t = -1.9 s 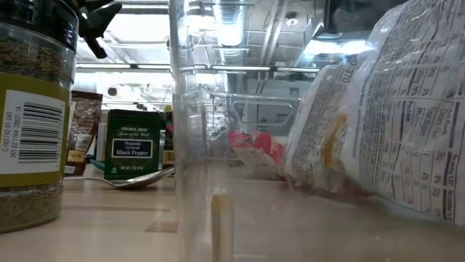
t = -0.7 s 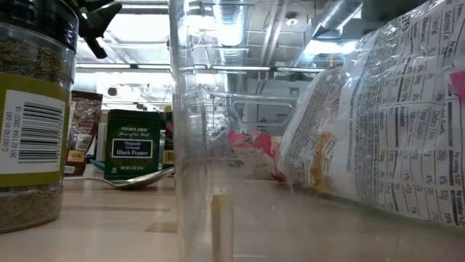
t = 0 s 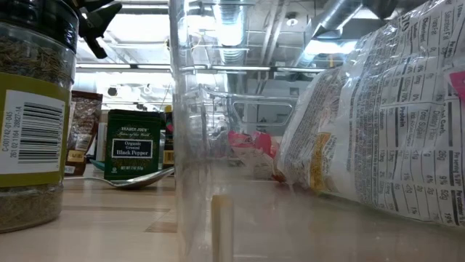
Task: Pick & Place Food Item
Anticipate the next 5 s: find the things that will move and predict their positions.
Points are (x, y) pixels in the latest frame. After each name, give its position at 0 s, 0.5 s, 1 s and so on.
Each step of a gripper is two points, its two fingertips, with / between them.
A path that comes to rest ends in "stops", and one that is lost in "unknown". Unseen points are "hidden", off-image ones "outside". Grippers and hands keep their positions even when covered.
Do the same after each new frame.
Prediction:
robot's left gripper: (122, 4)/outside (122, 4)/outside (122, 4)/outside outside outside outside outside outside (106, 48)/(106, 48) (74, 71)/(74, 71) (66, 70)/(65, 66)
robot's right gripper: outside outside (324, 6)/(324, 7) (318, 17)/(318, 18) (316, 22)/(316, 22) (315, 25)/(316, 25) stops

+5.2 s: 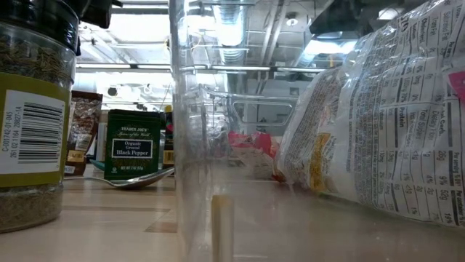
brown food pouch: (78, 133) (78, 133) (78, 133) (78, 133) (78, 133) (79, 131) (105, 80) (158, 27) (182, 29) (184, 68) (185, 107)
robot's left gripper: (64, 76)/(61, 67) (75, 84)/(67, 75) (71, 103)/(62, 98) (73, 113)/(65, 109) (71, 112)/(67, 110) (70, 110)/(70, 110) (97, 58)/(97, 58) outside outside (172, 43)/(172, 43) (175, 89)/(175, 89)

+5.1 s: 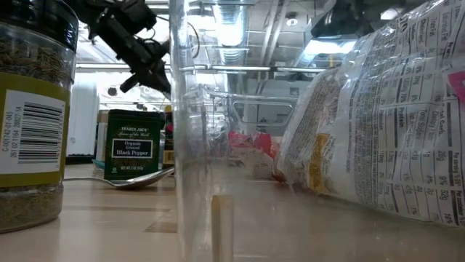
brown food pouch: (185, 115) (177, 123) (168, 131) (161, 137) hidden hidden hidden hidden hidden hidden hidden
robot's left gripper: (173, 94)/(173, 94) (171, 113)/(171, 113) (161, 119)/(161, 119) (159, 122)/(159, 122) (158, 129)/(158, 129) (156, 130)/(161, 128) (155, 113)/(163, 110) (158, 70)/(164, 65) (157, 54)/(161, 47) (150, 74)/(150, 74) (145, 74)/(145, 74)

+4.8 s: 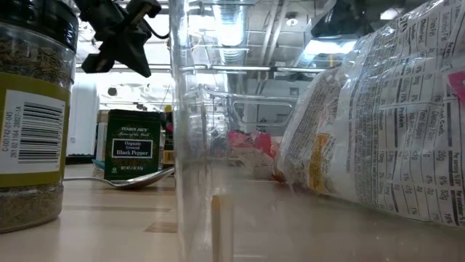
robot's left gripper: (151, 76)/(151, 76) (126, 78)/(126, 78) (122, 88)/(122, 88) (122, 89)/(122, 89) (128, 96)/(128, 96) (119, 103)/(119, 103) (114, 104)/(125, 102) (114, 105)/(135, 102) (116, 106)/(138, 103) (111, 127)/(133, 125) (108, 133)/(130, 131)

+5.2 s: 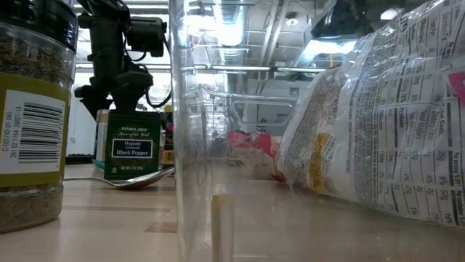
white and tan box: (109, 138) (109, 138) (109, 138) (133, 106) (156, 74) (180, 41) (203, 40) (202, 82) (193, 107) (190, 108) hidden
robot's left gripper: (109, 133)/(130, 131) (110, 133)/(128, 131) (110, 133)/(128, 131) (111, 130)/(129, 128) (125, 96)/(142, 83) (171, 46)/(181, 23) (192, 46)/(202, 27) (192, 84)/(205, 71) (180, 103)/(196, 93) (178, 98)/(195, 89) (186, 110)/(204, 104)

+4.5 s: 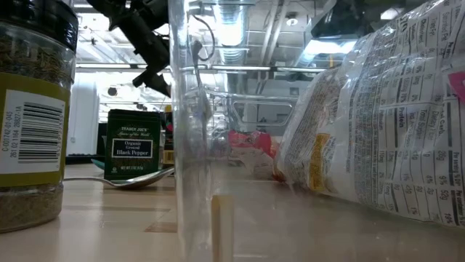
robot's left gripper: (178, 98)/(195, 89) (186, 110)/(204, 104) (177, 123)/(195, 120) (177, 124)/(192, 122) (170, 131)/(184, 130) (173, 130)/(187, 129) (173, 130)/(188, 129) (175, 129)/(192, 127) (178, 109)/(194, 105) (184, 53)/(197, 41) (196, 19)/outside

